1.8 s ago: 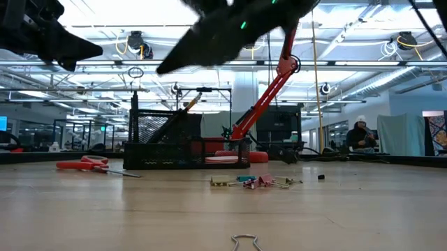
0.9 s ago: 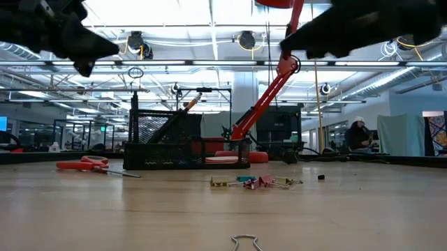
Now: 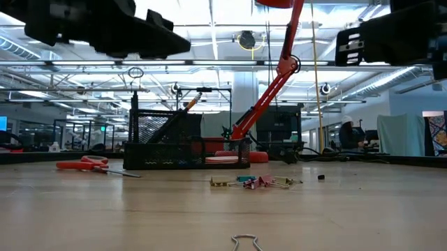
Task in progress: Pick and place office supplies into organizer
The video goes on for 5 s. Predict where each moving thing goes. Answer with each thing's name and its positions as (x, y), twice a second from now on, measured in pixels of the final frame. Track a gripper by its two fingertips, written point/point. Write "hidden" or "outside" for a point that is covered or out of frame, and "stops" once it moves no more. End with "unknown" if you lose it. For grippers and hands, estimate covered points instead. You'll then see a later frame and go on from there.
yellow binder clip: (221, 182) (221, 182) (221, 182) (221, 182) (221, 182) (221, 182) (223, 182) (229, 181) (235, 180) (228, 177) (207, 119)
robot's left gripper: (190, 44)/(177, 41) (198, 58)/(184, 61) (196, 66)/(188, 59) (212, 134)/(204, 133) (218, 130)/(195, 131) (238, 128)/(223, 129) (222, 136)/(205, 133) (233, 184)/(218, 189) (228, 195)/(215, 201) (226, 197)/(225, 197) (208, 123)/(207, 123)
robot's right gripper: (356, 24)/(356, 25) (362, 22)/(361, 23) (355, 26)/(355, 26) (348, 22)/(347, 22) (348, 17)/(348, 17) (348, 16)/(348, 16) stops

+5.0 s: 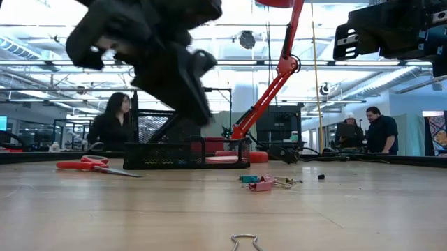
teal binder clip: (249, 179) (249, 179) (249, 179) (249, 179) (249, 179) (249, 179) (249, 179) (249, 179) (245, 179) (175, 183) (165, 184)
robot's left gripper: (208, 123)/(207, 123) (165, 97)/(165, 97) (165, 131)/(165, 131) (167, 133)/(164, 136) (212, 104)/(208, 103) (242, 157)/(236, 161) (258, 148)/(252, 153) (264, 176)/(260, 185) (239, 202)/(232, 211) (187, 189)/(175, 194) (236, 75)/(227, 74)
robot's right gripper: (348, 12)/(348, 13) (348, 11)/(348, 11) (348, 12)/(348, 13) (348, 13)/(348, 14) (348, 13)/(348, 14) (348, 9)/(347, 9) (348, 11)/(347, 12) (338, 18)/(337, 19) stops

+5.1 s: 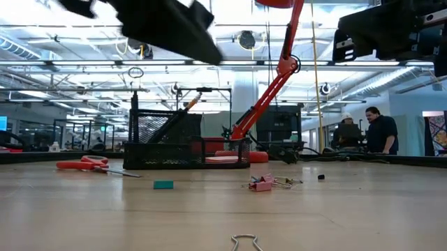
teal binder clip: (163, 184) (163, 184) (163, 184) (163, 184) (163, 184) (163, 184) (162, 185) (162, 177) (165, 157) (168, 137) (162, 147)
robot's left gripper: (223, 62)/(211, 59) (201, 90)/(174, 92) (184, 127)/(154, 128) (207, 127)/(181, 130) (187, 164)/(156, 168) (176, 188)/(144, 192) (156, 192)/(140, 194) (180, 176)/(167, 178) (195, 116)/(190, 119) (176, 122)/(172, 124) (172, 129)/(167, 132)

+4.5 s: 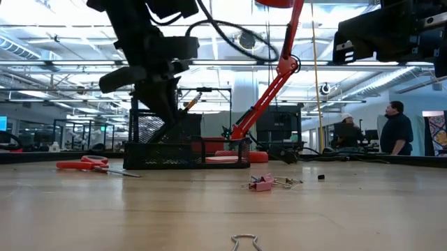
teal binder clip: (168, 137) (162, 147) (157, 157) (155, 161) (155, 161) (155, 161) (155, 161) (155, 161) (155, 161) (155, 161) hidden
blue binder clip: (257, 181) (257, 181) (257, 181) (257, 181) (257, 181) (257, 181) (257, 181) (248, 182) (225, 183) (202, 184) (186, 183)
pink binder clip: (261, 186) (261, 186) (261, 186) (261, 186) (261, 186) (261, 186) (261, 186) (259, 186) (252, 187) (245, 188) (245, 188)
pink binder clip: (270, 181) (270, 181) (270, 181) (270, 181) (270, 181) (270, 181) (270, 181) (267, 181) (259, 183) (252, 184) (252, 184)
yellow binder clip: (288, 181) (288, 181) (288, 181) (288, 181) (288, 181) (288, 181) (288, 181) (282, 182) (269, 183) (256, 184) (256, 184)
robot's left gripper: (176, 122)/(172, 124) (172, 129)/(167, 132) (172, 139)/(164, 145) (194, 88)/(184, 88) (216, 81)/(196, 79) (230, 80)/(219, 68) (301, 128)/(302, 128) (286, 193)/(286, 196) (249, 224)/(242, 230) (193, 219)/(170, 216) (206, 171)/(180, 174)

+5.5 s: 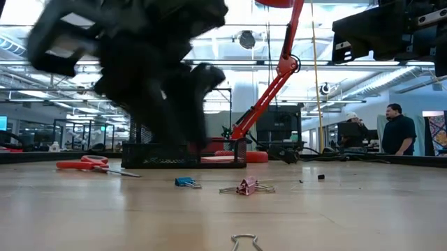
blue binder clip: (186, 183) (186, 183) (192, 182) (197, 181) (202, 181) (204, 165) (191, 123) hidden hidden hidden hidden
robot's left gripper: (206, 144)/(180, 147) (206, 153)/(178, 155) (201, 165)/(173, 170) (203, 190)/(176, 197) (193, 195)/(180, 198) (201, 177)/(191, 180) (202, 95)/(197, 97) (174, 112)/(173, 113) (171, 121)/(169, 122) (161, 144)/(160, 147) (166, 147)/(165, 149)

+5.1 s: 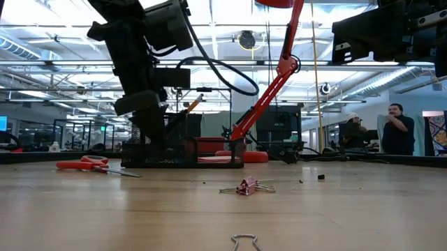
robot's left gripper: (167, 147)/(166, 149) (168, 142)/(166, 147) (189, 69)/(186, 70) outside outside (109, 42)/(109, 42) (114, 43)/(113, 42) (114, 30)/(113, 29) (113, 22)/(112, 22) stops
robot's right gripper: (332, 23)/(331, 23) (332, 23)/(331, 23) (332, 20)/(331, 20) (332, 18)/(332, 18) (338, 20)/(337, 21) (338, 24)/(338, 25) (338, 27)/(337, 28) (300, 56)/(299, 56) (294, 9)/(286, 14) (252, 119)/(235, 120) (257, 144)/(237, 141)

